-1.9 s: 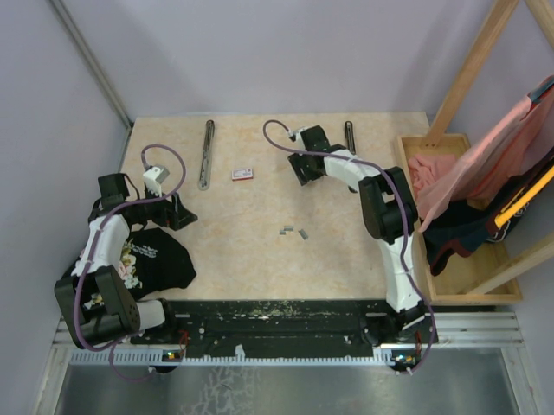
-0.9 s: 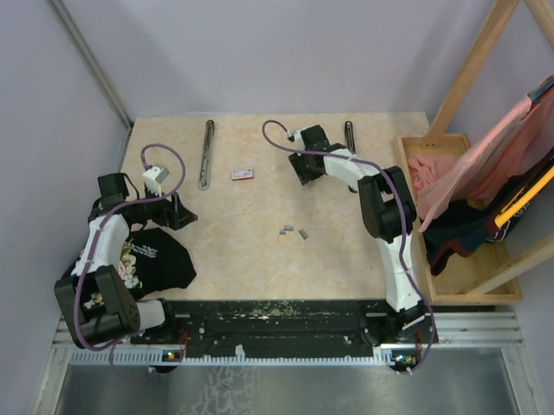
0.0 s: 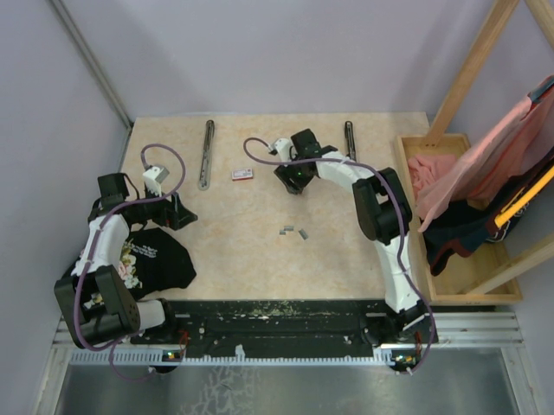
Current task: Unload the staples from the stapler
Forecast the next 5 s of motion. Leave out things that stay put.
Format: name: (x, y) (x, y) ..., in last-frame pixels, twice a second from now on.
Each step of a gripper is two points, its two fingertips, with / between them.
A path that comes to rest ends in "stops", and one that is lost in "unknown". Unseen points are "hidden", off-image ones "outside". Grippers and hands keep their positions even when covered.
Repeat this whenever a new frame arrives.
robot's right gripper: (289, 192)/(299, 180) (289, 193)/(296, 176) (285, 227)/(285, 209) (280, 236)/(280, 219) (280, 236)/(280, 221) (280, 235)/(280, 228) (280, 233)/(279, 230) (279, 233)/(279, 230) (274, 217)/(274, 215) (289, 184)/(290, 182) (299, 178)/(300, 176)

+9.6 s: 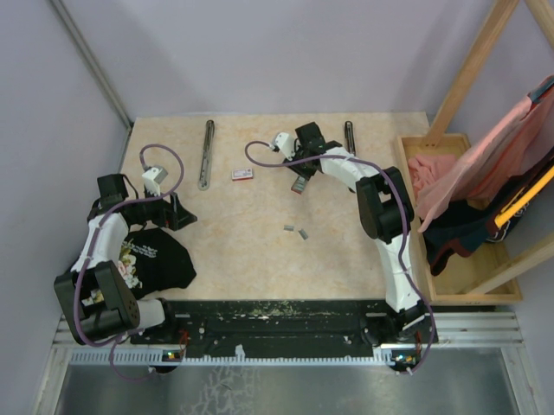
robot's right gripper: (302, 175)/(306, 167) (302, 178)/(307, 170) (303, 177)/(307, 170) (303, 176)/(307, 169) (302, 173)/(306, 166) (298, 172)/(304, 162) (305, 205)/(312, 193) (308, 236)/(315, 226) (302, 232)/(308, 225) stops

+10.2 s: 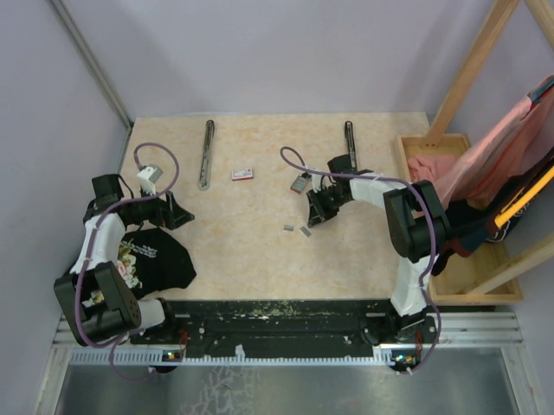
robot's right gripper: (309, 226)/(310, 225) (309, 226)/(311, 225) (302, 226)/(308, 220) (303, 233)/(309, 225) (304, 232)/(306, 229) (304, 231)/(306, 229) (302, 200)/(304, 198) (295, 183)/(296, 181) stops

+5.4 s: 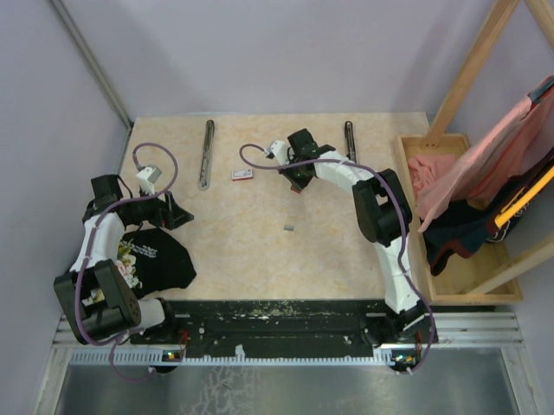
robot's right gripper: (296, 186)/(297, 184) (296, 186)/(298, 184) (296, 187)/(298, 184) (296, 187)/(298, 184) (297, 190)/(300, 185) (295, 182)/(299, 176) (291, 183)/(298, 172) (292, 192)/(299, 181) (293, 193)/(299, 185) stops

